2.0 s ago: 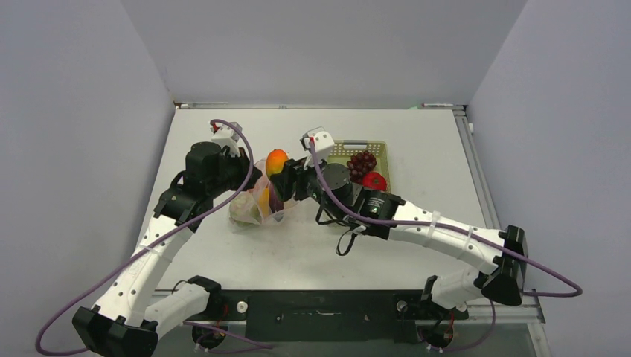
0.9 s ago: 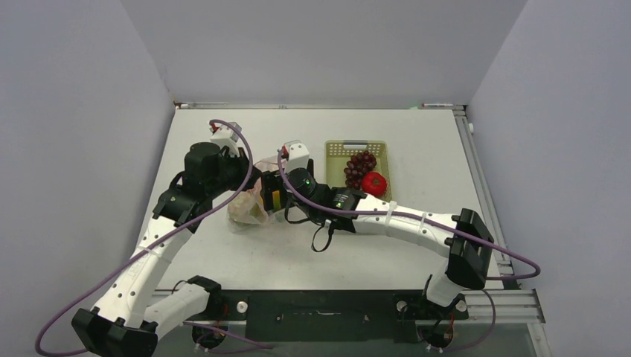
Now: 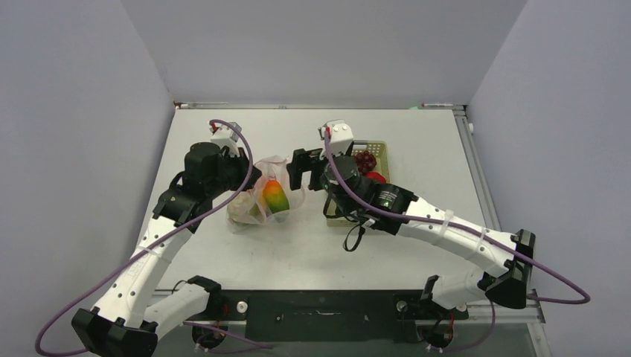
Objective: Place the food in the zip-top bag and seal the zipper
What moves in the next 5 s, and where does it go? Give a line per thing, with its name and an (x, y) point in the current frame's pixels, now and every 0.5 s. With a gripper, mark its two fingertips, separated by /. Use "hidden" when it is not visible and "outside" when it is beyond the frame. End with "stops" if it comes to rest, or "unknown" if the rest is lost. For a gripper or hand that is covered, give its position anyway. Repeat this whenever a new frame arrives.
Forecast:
red tomato: (374, 183) (374, 183) (374, 183) hidden hidden hidden hidden hidden hidden hidden (307, 174)
robot's right gripper: (289, 165)/(321, 158) (337, 157)/(371, 156) (359, 167)/(392, 168) (360, 180)/(390, 179) (359, 184)/(386, 181) (359, 185)/(387, 181) (364, 184)/(386, 181) (367, 180)/(378, 179) (358, 173)/(370, 171) (337, 165)/(350, 162) (309, 175)/(321, 169)

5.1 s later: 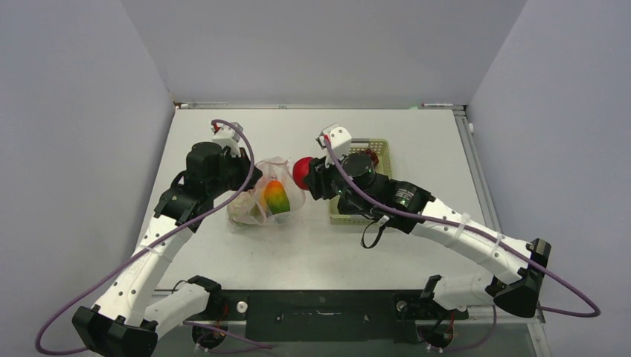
red tomato: (307, 174) (275, 189) (268, 195) (260, 197) (253, 198) (254, 209) (254, 210) (254, 210) (255, 210) (257, 210) (264, 212)
pale green cabbage: (243, 207) (243, 207) (242, 207) (241, 208) (241, 208) (241, 208) (241, 208) (241, 208) (241, 208) (245, 209) (263, 212)
yellow-orange food piece: (265, 201) (265, 201) hidden hidden hidden (260, 193) (260, 193) (260, 193) (260, 193) (262, 192) (274, 189)
robot's right gripper: (304, 178)/(316, 171) (274, 195)/(285, 186) (266, 200)/(276, 191) (262, 196)/(272, 188) (259, 197)/(279, 187) (261, 187)/(286, 175) (279, 181)/(305, 171) (293, 187)/(318, 180) (295, 192)/(311, 188) (299, 193)/(302, 192) (286, 175)/(289, 174)

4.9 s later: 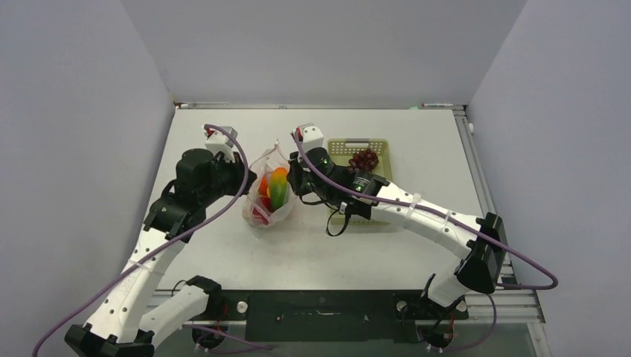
clear zip-top bag: (269, 188) (278, 188) (283, 194) (272, 187) (272, 191) (271, 196) (272, 199) stops
orange-green mango: (278, 187) (284, 184) (294, 184) (284, 179) (284, 184) (284, 189) (284, 192) stops
red tomato: (262, 212) (274, 211) (282, 217) (264, 205) (263, 209) (263, 214) (263, 217) stops
pale green cabbage: (258, 211) (285, 218) (281, 215) (269, 215) (261, 213) (253, 212) stops
yellow-orange food piece: (267, 187) (302, 198) (286, 197) (272, 189) hidden hidden hidden hidden hidden hidden hidden
small purple vegetable: (269, 198) (295, 202) (299, 207) (278, 194) (276, 198) (275, 203) (275, 206) stops
robot's left gripper: (254, 174)/(256, 174) (249, 173)/(250, 173) (257, 181)/(258, 182) (248, 161)/(249, 162) (253, 164)/(255, 164) (262, 183)/(263, 183) (261, 183)/(262, 183) (260, 187)/(261, 187) stops
robot's right gripper: (288, 177)/(290, 176) (287, 170)/(290, 169) (304, 180)/(307, 179) (295, 169)/(298, 169) (298, 178)/(301, 177) (303, 187)/(314, 184) (304, 174)/(331, 166) (338, 153)/(371, 151) (348, 162)/(378, 162) (347, 165)/(374, 167) (349, 169)/(370, 171)

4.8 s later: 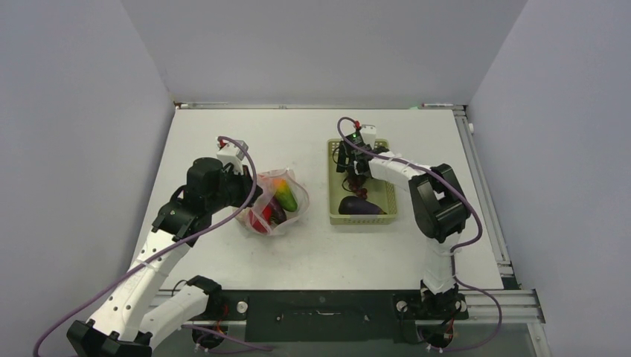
bunch of dark red grapes: (361, 173) (365, 172) (366, 166) (360, 152) (343, 147) (318, 153) (299, 170) (281, 189) (281, 201) (281, 202) (279, 196)
robot's right gripper: (346, 168)/(372, 171) (357, 168)/(361, 169) (362, 162)/(367, 162) (350, 153)/(356, 152) (339, 153)/(345, 151) (317, 164)/(322, 161) (277, 184)/(282, 180) (274, 202)/(278, 198) (279, 212)/(283, 208) (280, 216)/(285, 213) (269, 203)/(275, 200)

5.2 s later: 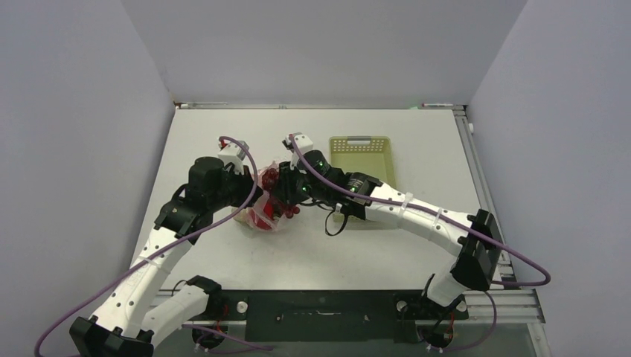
red tomato: (262, 217) (260, 215) (257, 214) (255, 212) (254, 213) (253, 213) (253, 213) (252, 213) (250, 212) stops
bunch of dark red grapes: (279, 192) (278, 195) (277, 197) (277, 195) (278, 198) (279, 199) (280, 200) (279, 202) (278, 204) stops
robot's right gripper: (274, 193)/(279, 191) (274, 201)/(279, 199) (269, 189)/(274, 188) (258, 183)/(275, 180) (263, 182)/(283, 177) (285, 187)/(302, 183) (301, 204)/(314, 202) (297, 204)/(307, 203) (296, 206)/(304, 205) (292, 209)/(299, 209) (283, 206)/(287, 206)

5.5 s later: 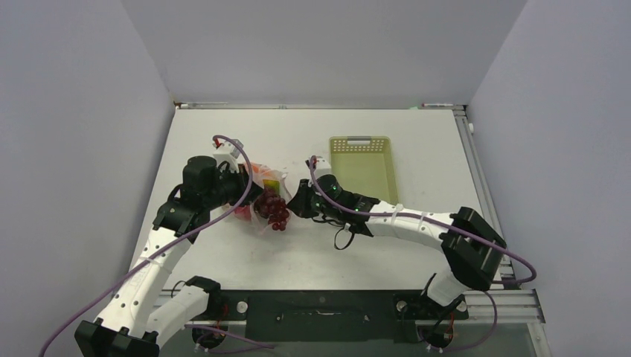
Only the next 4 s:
clear zip-top bag: (259, 198) (269, 199) (279, 199) (289, 199) (288, 194) (287, 190) (283, 188) (285, 191) (286, 195)
orange-green mango: (271, 191) (279, 191) (287, 190) (295, 189) (293, 184) (290, 179) (286, 176) (287, 179) (291, 182)
red tomato: (246, 209) (260, 214) (274, 218) (289, 223) (288, 219) (287, 215) (280, 211) (280, 212) (285, 215)
bunch of dark red grapes: (272, 208) (277, 205) (281, 203) (286, 200) (284, 196) (282, 191) (279, 187) (285, 189) (292, 193)
pale green cabbage: (235, 204) hidden hidden hidden hidden (291, 218) (280, 214) (273, 212) (272, 211)
yellow-orange food piece: (260, 177) (277, 185) (294, 193) (310, 201) (309, 195) (308, 189) hidden hidden hidden
small purple vegetable: (260, 204) (276, 206) (291, 207) (306, 209) (305, 204) (304, 199) (297, 197) (299, 200) (302, 204)
robot's left gripper: (262, 189)/(263, 189) (264, 190)/(265, 190) (260, 189)/(261, 189) (265, 196)/(266, 196) (263, 186)/(264, 186) (260, 184)/(261, 184) (256, 164)/(258, 164) (263, 173)/(265, 173) (263, 180)/(264, 180)
robot's right gripper: (288, 205)/(291, 205) (296, 192)/(299, 191) (294, 168)/(297, 167) (309, 176)/(312, 176) (307, 150)/(309, 150) (307, 154)/(310, 154) (308, 152)/(311, 152) (314, 164)/(322, 162) (326, 161)/(353, 156)

